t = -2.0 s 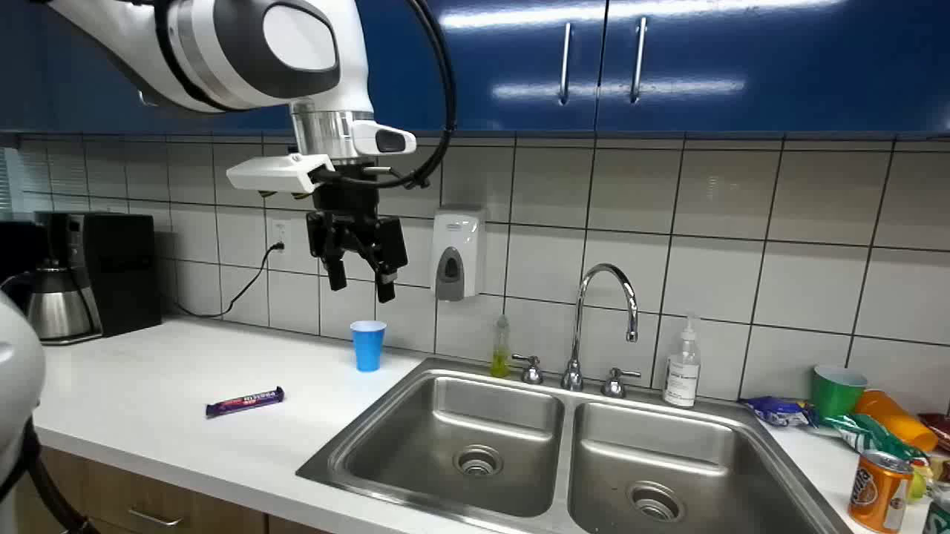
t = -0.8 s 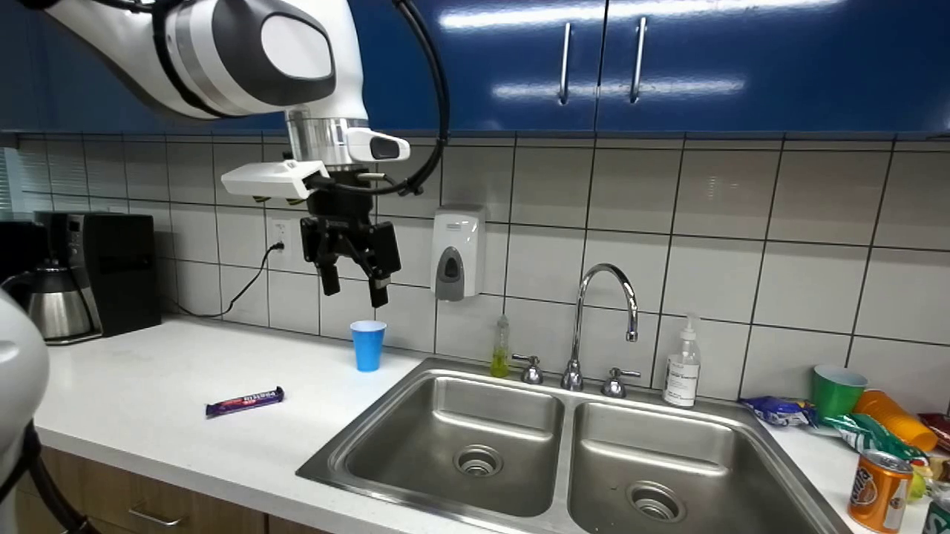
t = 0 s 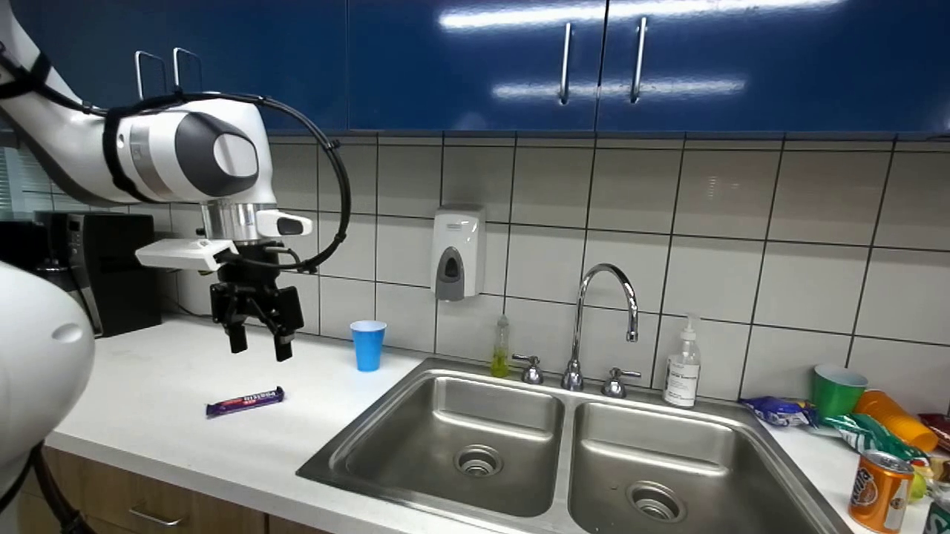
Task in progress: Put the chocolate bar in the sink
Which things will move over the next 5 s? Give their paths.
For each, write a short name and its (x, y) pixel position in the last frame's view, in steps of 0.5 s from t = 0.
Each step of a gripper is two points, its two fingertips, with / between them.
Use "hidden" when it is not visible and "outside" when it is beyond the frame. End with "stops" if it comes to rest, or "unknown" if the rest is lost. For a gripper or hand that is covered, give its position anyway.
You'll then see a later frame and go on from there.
gripper: (287, 357)/(242, 352) (243, 390)/(197, 384) (224, 394)/(186, 386) (210, 400)/(175, 391) (206, 402)/(175, 393) (219, 396)/(195, 385) (248, 395)/(230, 385) (254, 401)/(238, 390) (259, 401)/(244, 390) (263, 404)/(248, 393) (263, 408)/(251, 399)

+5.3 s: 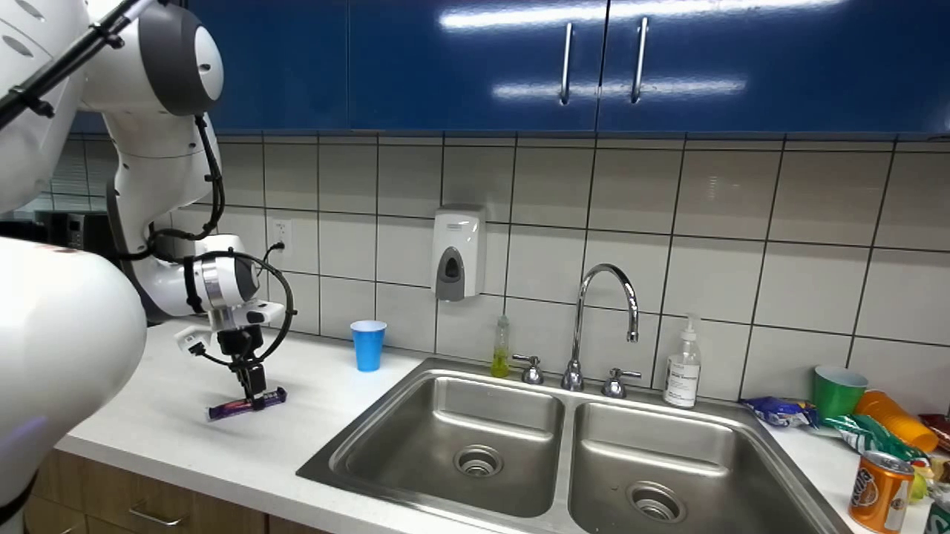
purple chocolate bar: (248, 405) (248, 405) (259, 389) (271, 373) (296, 361) (331, 358) (363, 360) (386, 372) (401, 397) (415, 433) (423, 456)
gripper: (261, 407)/(253, 401) (260, 406)/(254, 402) (263, 397)/(257, 392) (276, 369)/(267, 365) (309, 363)/(297, 360) (347, 358)/(334, 355) (378, 360)/(365, 357) (401, 371)/(388, 367) (413, 397)/(400, 392) (427, 434)/(414, 427) (436, 458)/(423, 451)

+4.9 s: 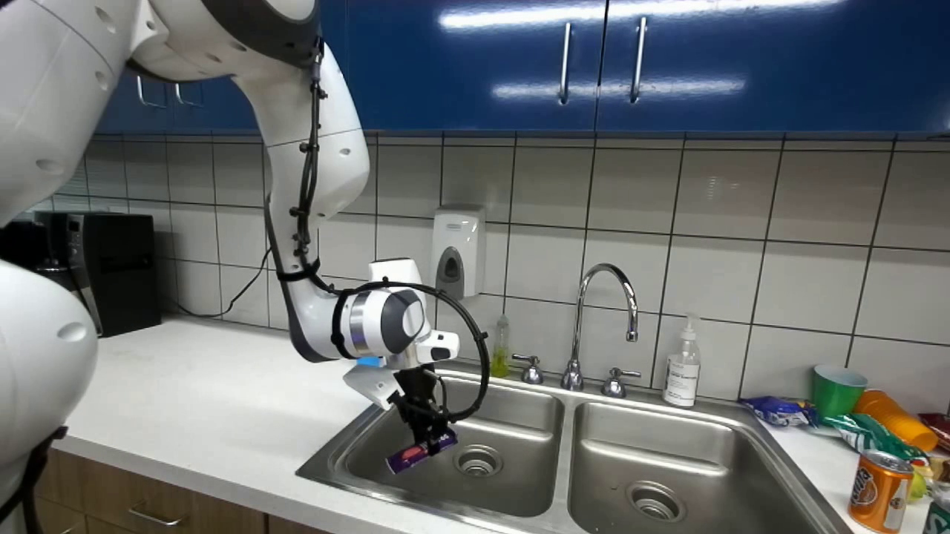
purple chocolate bar: (422, 451) (427, 469) (435, 479) (441, 488) (447, 497) stops
gripper: (434, 453)/(421, 446) (439, 471)/(426, 464) (446, 483)/(434, 475) (451, 497)/(439, 489) (453, 505)/(441, 497) (459, 506)/(439, 493) (461, 476)/(433, 461) (458, 434)/(429, 421) (440, 418)/(406, 411) (409, 400)/(369, 397) (404, 402)/(364, 398)

